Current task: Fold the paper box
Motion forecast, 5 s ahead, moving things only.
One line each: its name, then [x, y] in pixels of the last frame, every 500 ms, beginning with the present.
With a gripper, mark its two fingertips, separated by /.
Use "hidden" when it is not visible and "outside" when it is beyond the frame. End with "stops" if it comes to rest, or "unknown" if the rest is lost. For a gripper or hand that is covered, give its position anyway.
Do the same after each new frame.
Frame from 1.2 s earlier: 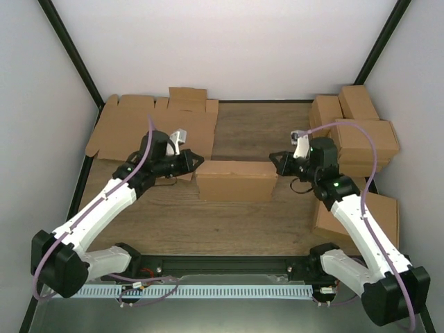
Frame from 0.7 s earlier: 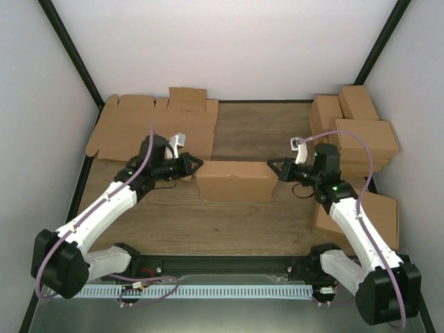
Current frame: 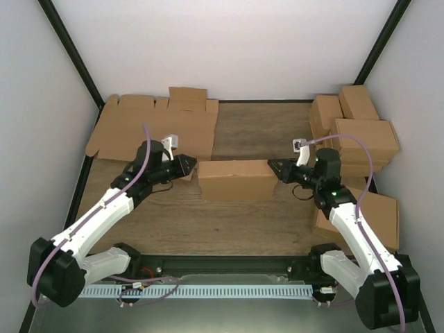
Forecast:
brown cardboard box: [238, 180] [238, 182] [238, 186] [237, 190] [237, 191] [237, 191] [237, 191] [238, 191] [248, 188] [287, 178] [317, 197]
robot's left gripper: [193, 161]/[196, 160] [182, 164]/[200, 155] [203, 157]/[210, 152] [197, 172]/[216, 170] [193, 139]/[204, 135] [188, 154]/[207, 147] [188, 176]/[211, 172] [198, 192]/[211, 188] [210, 193]/[218, 191] [253, 194]/[259, 194] [279, 179]/[285, 179]
robot's right gripper: [269, 161]/[273, 161] [269, 148]/[289, 153] [268, 140]/[278, 144] [271, 173]/[290, 174] [278, 161]/[298, 164] [276, 164]/[297, 166] [268, 170]/[287, 176] [258, 181]/[275, 185] [269, 176]/[281, 178] [308, 156]/[320, 162] [347, 181]/[360, 196]

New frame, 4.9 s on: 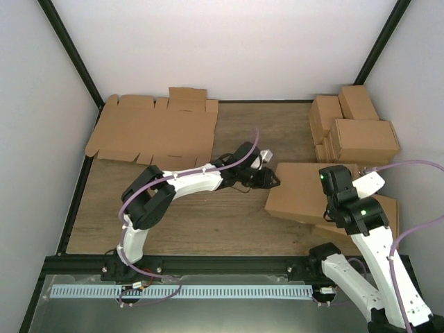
brown cardboard box: [313, 194] [344, 212] [350, 216] [352, 216] [363, 220] [372, 223] [377, 225] stops
robot's left gripper: [274, 183]/[280, 183] [304, 189]/[310, 189] [327, 198]/[332, 199] [302, 183]/[308, 184] [302, 210]/[303, 210] [331, 225]/[331, 225] [260, 171]/[276, 172] [162, 145]/[189, 145] [119, 158]/[146, 151] [124, 156]/[150, 153] [123, 154]/[148, 151]
robot's right gripper: [342, 181]/[355, 195] [371, 174]/[389, 200] [369, 144]/[390, 170] [341, 134]/[366, 152] [330, 127]/[354, 143] [325, 123]/[352, 137] [293, 128]/[318, 134] [261, 153]/[285, 146] [279, 154]/[303, 149] [286, 153]/[310, 150] [287, 154]/[311, 151]

